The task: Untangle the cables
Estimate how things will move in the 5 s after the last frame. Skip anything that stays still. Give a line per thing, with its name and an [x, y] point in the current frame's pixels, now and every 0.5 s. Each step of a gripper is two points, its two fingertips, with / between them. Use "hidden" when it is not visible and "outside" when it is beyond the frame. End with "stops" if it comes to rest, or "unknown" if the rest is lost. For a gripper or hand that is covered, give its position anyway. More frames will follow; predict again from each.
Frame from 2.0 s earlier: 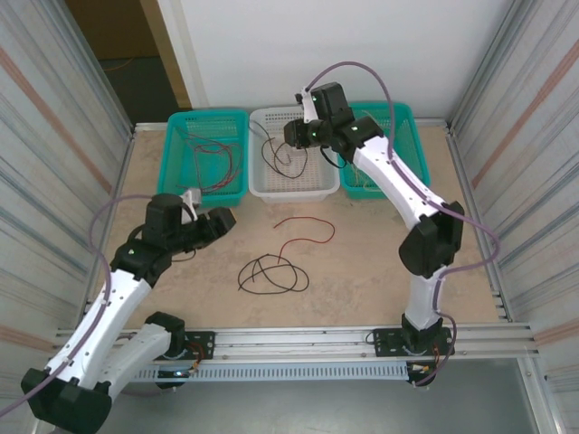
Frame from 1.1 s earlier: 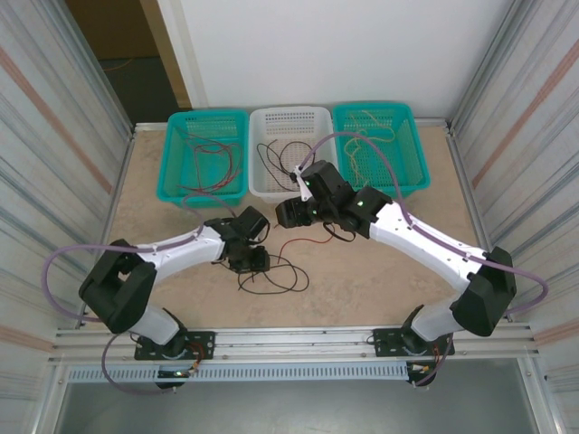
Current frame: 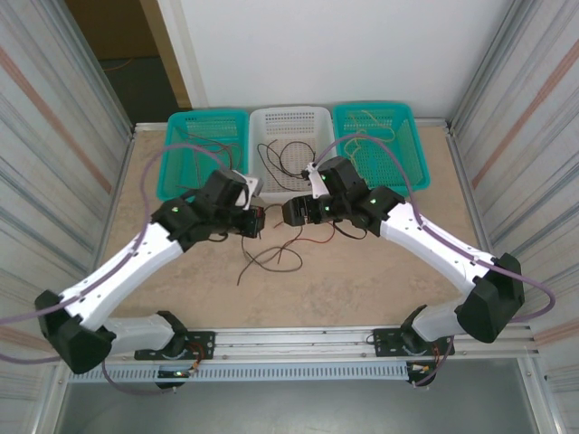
black cable: [270, 240] [272, 231] [275, 222] [278, 202] [282, 180] [270, 170] [257, 167] [257, 165] [254, 178] [258, 183] [279, 142]
black cable: [273, 258] [277, 261] [281, 264] stops
robot's left gripper: [263, 220]/[264, 221] [261, 214]/[261, 214] [241, 200]/[257, 206] [243, 192]/[263, 206] [277, 197]/[285, 204] [275, 189]/[275, 189] [261, 162]/[261, 162] [256, 152]/[256, 152] [258, 151]/[259, 151] [262, 160]/[267, 156] [240, 181]/[257, 174]
robot's right gripper: [284, 213]/[304, 209] [277, 215]/[291, 208] [283, 213]/[283, 213] [284, 169]/[285, 169] [286, 153]/[286, 153] [285, 154]/[293, 154] [269, 206]/[282, 201] [271, 208]/[274, 206] [260, 215]/[260, 215] [263, 211]/[264, 211] [294, 127]/[294, 127]

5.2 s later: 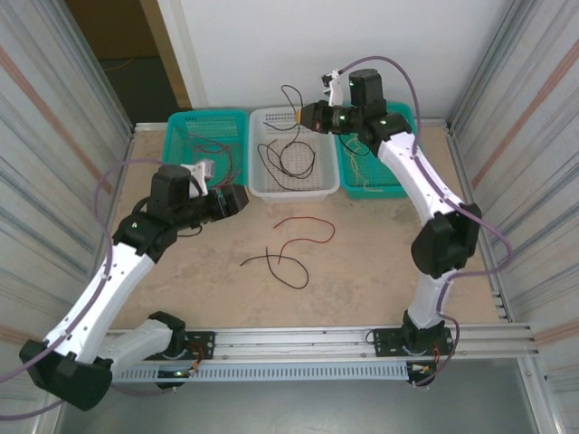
black cable: [289, 118] [289, 149] [289, 168] stops
black cable: [280, 268] [280, 268] [280, 268] [280, 257] [278, 232] [277, 206] [280, 201] [277, 194] [277, 175] [281, 173] [282, 151]
robot's left gripper: [230, 202]/[249, 196] [227, 240]/[241, 234] [227, 237]/[241, 230] [226, 237]/[240, 231] [254, 218]/[268, 222] [284, 222]/[298, 242] [287, 226]/[293, 235] [291, 225]/[299, 233] [293, 223]/[293, 224] [264, 205]/[265, 205] [259, 210]/[260, 210]
robot's right gripper: [296, 117]/[297, 117] [292, 182]/[307, 184] [291, 254]/[305, 249] [297, 263]/[298, 263] [290, 231]/[290, 230] [297, 205]/[298, 205] [305, 192]/[305, 192] [300, 183]/[300, 183] [298, 176]/[298, 176] [302, 188]/[302, 188] [287, 184]/[288, 184]

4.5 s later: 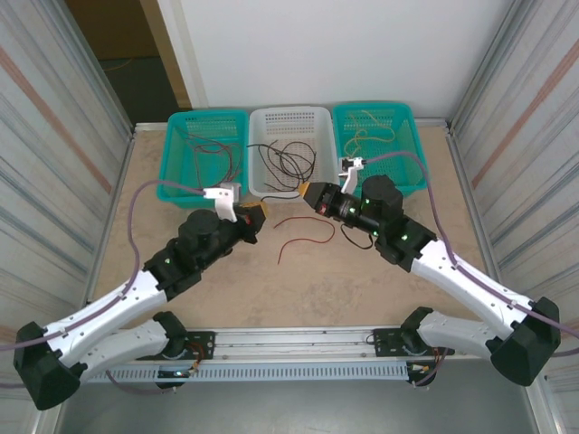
black cable: [281, 173] [282, 151] [288, 132] [297, 139] [298, 153] [299, 166] stops
red cable: [305, 234] [305, 234] [305, 234] [305, 234] [305, 234] [305, 234] [302, 234] [295, 239] [287, 246] [282, 239] [278, 232]
robot's left gripper: [264, 205]/[265, 205] [259, 210]/[260, 210] [235, 208]/[254, 205] [209, 213]/[230, 212] [212, 214]/[235, 212] [223, 218]/[243, 214] [222, 218]/[242, 214] [224, 219]/[244, 215] [245, 219]/[261, 218] [277, 220]/[289, 224] [290, 225]/[292, 226]
robot's right gripper: [302, 187]/[302, 187] [288, 185]/[288, 185] [312, 118]/[312, 118] [317, 124]/[321, 127] [315, 156]/[328, 162] [321, 234]/[339, 236] [325, 229]/[336, 231] [332, 234]/[332, 234] [318, 230]/[318, 229] [302, 205]/[302, 204] [298, 203]/[298, 203]

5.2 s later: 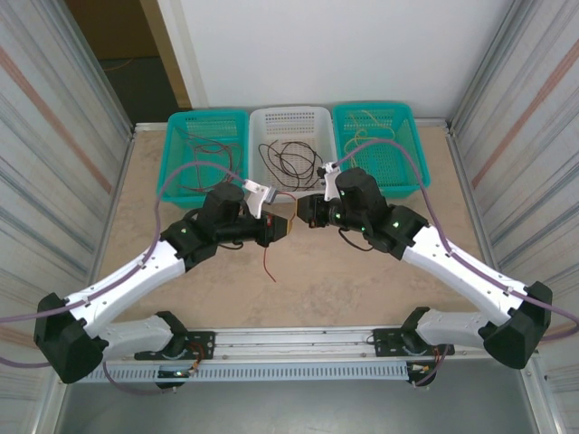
red cable: [276, 229] [274, 236] [275, 242] [278, 240] [289, 226] [294, 218] [235, 187] [192, 159] [208, 149] [208, 151] [212, 170]
robot's left gripper: [291, 225]/[292, 225] [289, 236]/[289, 237] [292, 251]/[292, 252] [292, 251]/[292, 252] [297, 236]/[298, 236] [289, 220]/[290, 220] [251, 207]/[252, 207] [197, 156]/[198, 156] [205, 140]/[206, 140] [206, 146]/[208, 146] [183, 150]/[214, 148]
robot's right gripper: [297, 203]/[301, 203] [291, 209]/[303, 206] [286, 213]/[290, 212] [281, 216]/[282, 216] [307, 194]/[307, 194] [315, 195]/[315, 195] [314, 195]/[323, 201] [330, 189]/[345, 196] [357, 185]/[372, 192] [359, 183]/[375, 191] [361, 180]/[379, 187]

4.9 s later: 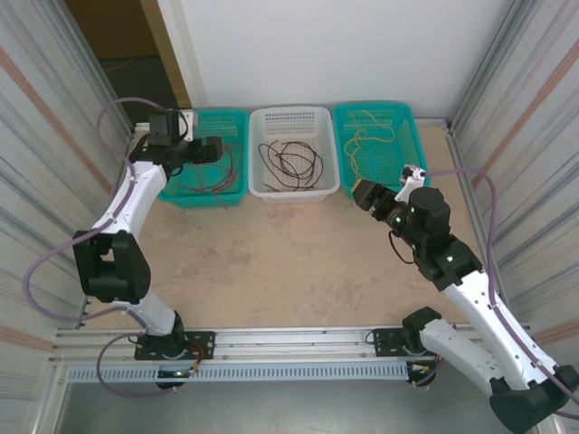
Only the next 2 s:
robot's left gripper: [187, 148]/[217, 147] [150, 181]/[184, 172] [153, 238]/[186, 231] [166, 207]/[198, 205] [172, 205]/[203, 204]
robot's right gripper: [359, 183]/[376, 189] [386, 173]/[413, 186] [419, 217]/[449, 234] [398, 207]/[429, 215] [391, 200]/[420, 205]

